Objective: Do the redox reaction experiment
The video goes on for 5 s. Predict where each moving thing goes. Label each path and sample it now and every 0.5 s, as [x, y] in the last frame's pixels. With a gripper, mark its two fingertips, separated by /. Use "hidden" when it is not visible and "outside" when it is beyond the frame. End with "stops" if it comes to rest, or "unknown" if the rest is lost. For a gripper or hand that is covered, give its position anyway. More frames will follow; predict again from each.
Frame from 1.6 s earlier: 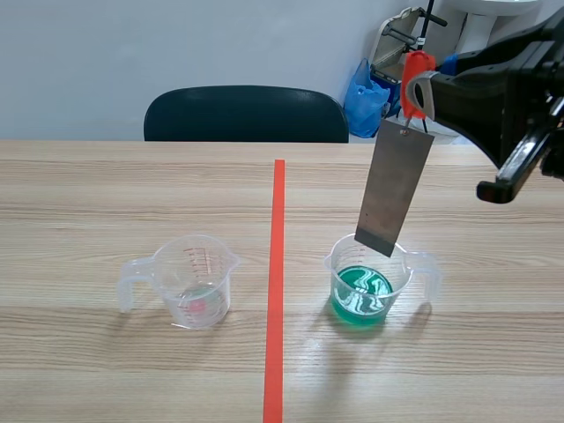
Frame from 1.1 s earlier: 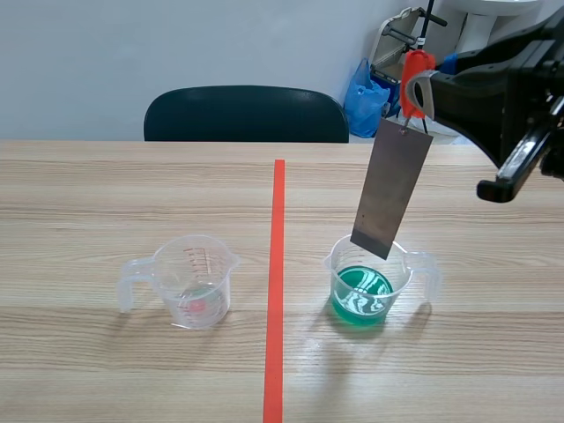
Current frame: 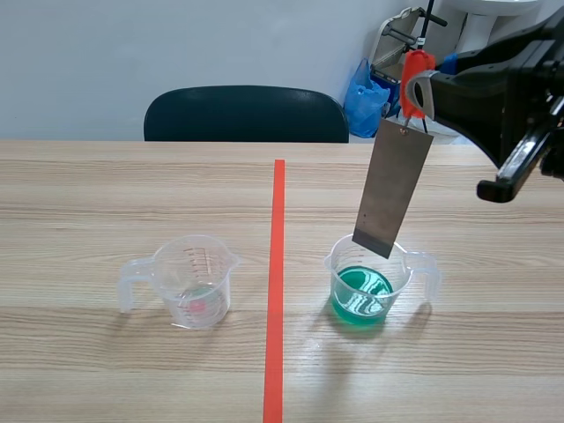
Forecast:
robot's left gripper: outside outside outside outside outside outside [25, 269]/[25, 269] [218, 227]/[218, 227] [310, 213]/[310, 213] [351, 197]/[351, 197] [334, 213]/[334, 213]

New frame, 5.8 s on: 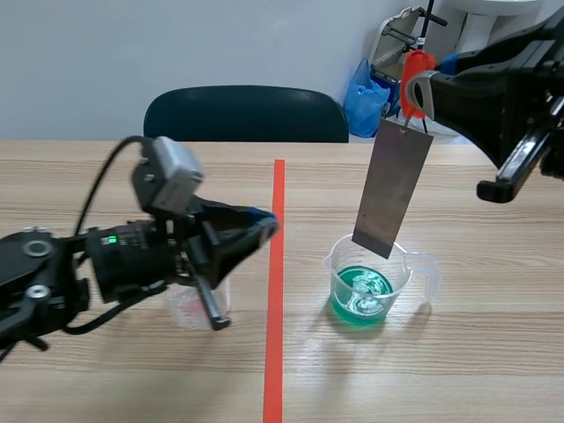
robot's left gripper: [250, 211]/[250, 211] outside outside outside stops

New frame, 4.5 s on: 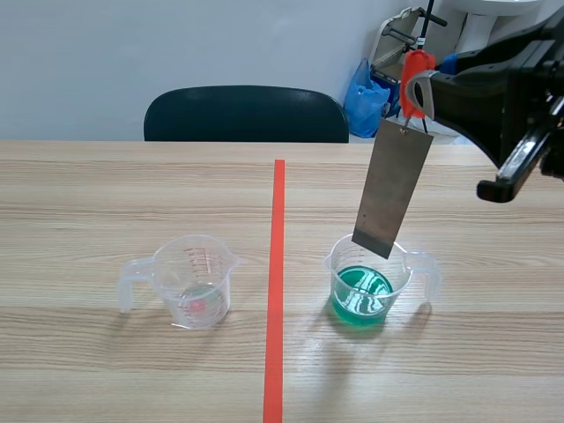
metal plate with red tag: [396, 164] [391, 162] [387, 160] [343, 149] [266, 136] [204, 138] [180, 157] [165, 169] stops
robot's right gripper: [421, 81]/[423, 80] [421, 81]/[423, 80] [421, 81]/[423, 79] [358, 52]/[359, 50] [264, 35]/[266, 34] [178, 35]/[181, 34] [175, 71]/[177, 70] [149, 86]/[151, 85] stops

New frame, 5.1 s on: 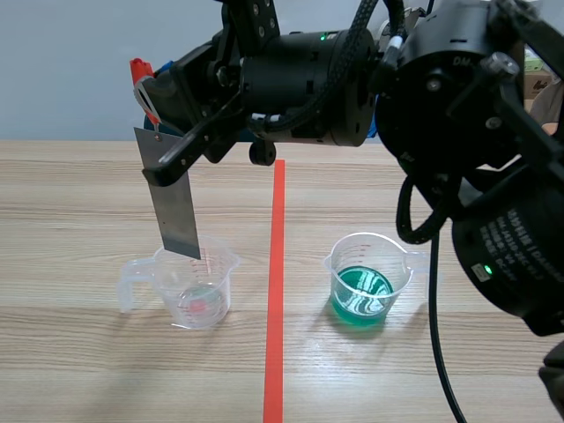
metal plate with red tag: [167, 169] [167, 169] [167, 169] [167, 169] [167, 169] [167, 169] [173, 187] [179, 215] [184, 232] [185, 242] [181, 255]
robot's right gripper: [150, 86]/[152, 85] [150, 86]/[152, 85] [150, 86]/[152, 85] [150, 86]/[152, 85] [150, 86]/[152, 85] [150, 86]/[152, 85] [157, 99]/[159, 98] [159, 158]/[161, 156] [170, 179]/[171, 177] stops

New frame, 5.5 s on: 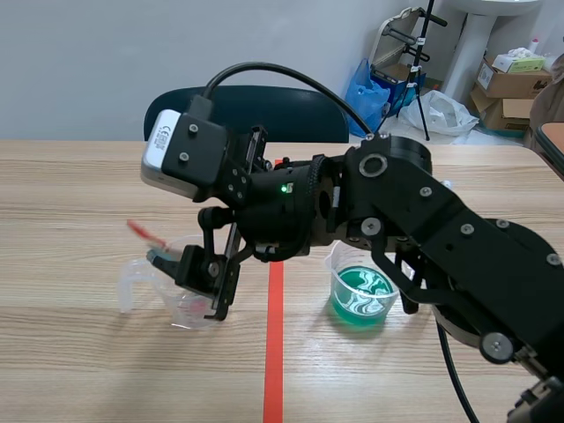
metal plate with red tag: [178, 269] [175, 281] [175, 281] [175, 281] [175, 281] [175, 281] [175, 281] [175, 281] [175, 281] [175, 282] [174, 288]
robot's right gripper: [155, 249]/[180, 181] [150, 261]/[183, 171] [149, 261]/[183, 170] [149, 261]/[183, 170] [149, 261]/[182, 170] [149, 261]/[182, 170] [149, 261]/[182, 170] [149, 261]/[182, 170] [149, 261]/[182, 170] [149, 261]/[182, 170] [133, 337]/[172, 235]

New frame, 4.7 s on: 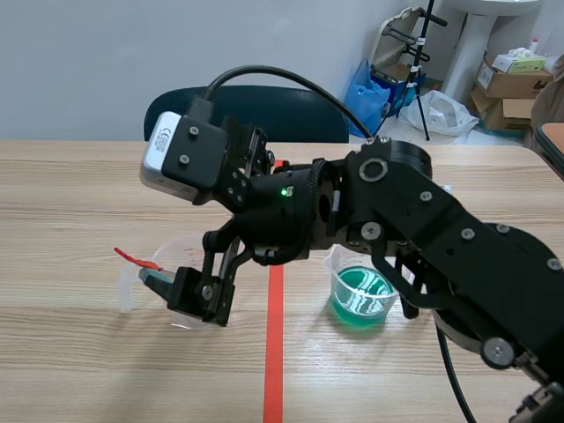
metal plate with red tag: [175, 283] [174, 292] [174, 300] stops
robot's right gripper: [148, 269]/[182, 178] [144, 337]/[188, 227] [271, 193]/[335, 105] [377, 196]/[444, 123] [410, 194]/[491, 122] [441, 188]/[528, 116] stops

